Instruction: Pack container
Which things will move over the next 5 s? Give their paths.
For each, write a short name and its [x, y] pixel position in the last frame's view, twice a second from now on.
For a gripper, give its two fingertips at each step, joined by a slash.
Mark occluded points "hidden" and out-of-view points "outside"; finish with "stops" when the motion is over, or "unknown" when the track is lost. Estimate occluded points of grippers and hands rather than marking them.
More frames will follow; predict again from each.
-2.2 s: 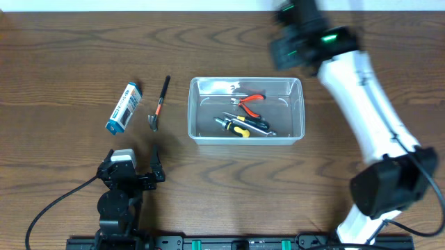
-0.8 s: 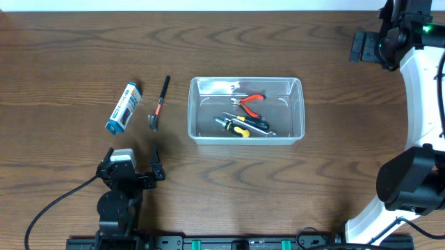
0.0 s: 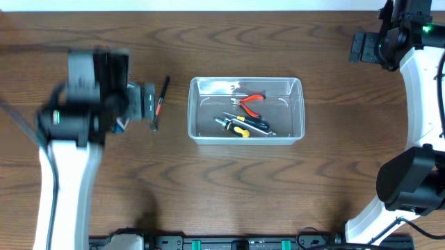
small hammer with black and orange handle: [159, 104] [159, 104] [159, 104] [159, 104] [159, 104] [159, 104] [159, 104] [159, 104] [160, 104] [159, 102] [173, 99]
robot's left gripper: [109, 87]/[150, 90] [120, 80]/[155, 84] [143, 97]/[159, 100] [149, 109]/[164, 111] [153, 117]/[167, 119] [149, 113]/[163, 115] [148, 115]/[162, 117] [151, 123]/[164, 124] [154, 121]/[163, 122] [159, 121]/[160, 121] [154, 98]/[155, 98]

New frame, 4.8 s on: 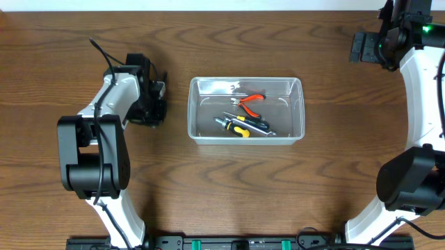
small hammer with black and orange handle: [159, 100] [191, 98] [223, 97] [254, 95] [251, 114] [245, 123] [236, 116] [230, 117] stops
robot's left gripper: [159, 117]/[159, 117] [148, 79]/[149, 79] [200, 87]/[201, 87] [230, 114]/[230, 115] [231, 128]/[231, 129] [229, 131]/[230, 133] [213, 113]/[223, 130] [209, 75]/[227, 93] [153, 45]/[183, 56] [96, 67]/[129, 68] [122, 94]/[137, 97]

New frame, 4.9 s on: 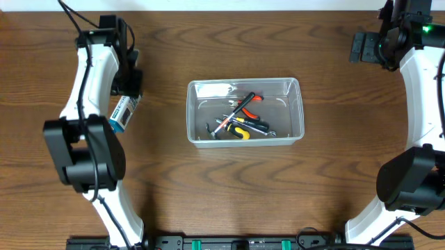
blue and white box: [124, 108] [124, 108] [125, 109] [126, 110] [124, 105] [124, 92] [166, 75] [218, 86] [237, 98] [239, 103] [240, 104]
robot's left gripper: [121, 90]/[137, 93] [120, 102]/[134, 103] [129, 109]/[136, 110] [130, 110]/[135, 110] [128, 103]/[129, 103] [121, 85]/[123, 85] [178, 71]/[179, 72] [227, 80]/[229, 82] [242, 101]/[243, 103] [244, 101]/[245, 103] [245, 99]/[247, 101]

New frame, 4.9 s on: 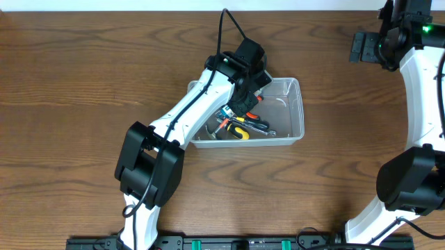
blue and white box: [239, 103] [243, 111] [244, 117] [245, 122] stops
robot's left gripper: [245, 98]/[247, 100] [239, 96]/[251, 111] [254, 109]/[265, 126] [223, 60]/[245, 78] [79, 48]/[121, 42] [71, 50]/[113, 42] stops
robot's right gripper: [355, 51]/[393, 55] [355, 51]/[393, 55] [355, 51]/[393, 55] [355, 51]/[393, 55] [355, 51]/[393, 55] [355, 51]/[393, 55] [348, 43]/[388, 45] [369, 66]/[434, 55] [351, 112]/[403, 108] [329, 131]/[370, 128] [323, 134]/[361, 131]

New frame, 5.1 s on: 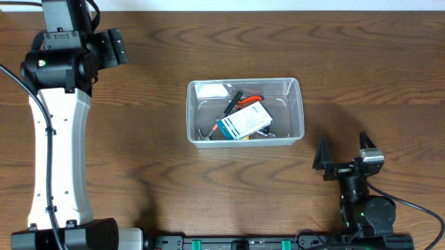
robot's left gripper: [71, 50]/[113, 42] [71, 50]/[113, 42] [71, 50]/[113, 42] [71, 50]/[113, 42] [71, 50]/[113, 42] [33, 58]/[86, 44] [4, 168]/[66, 148] [60, 174]/[105, 157] [81, 146]/[119, 133] [91, 149]/[127, 137] [95, 150]/[129, 138]

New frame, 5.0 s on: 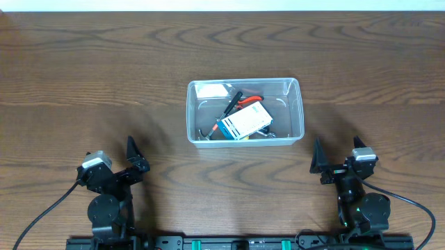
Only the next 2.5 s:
robot's left gripper: [95, 150]/[129, 138] [106, 148]/[140, 140] [123, 142]/[159, 144] stops

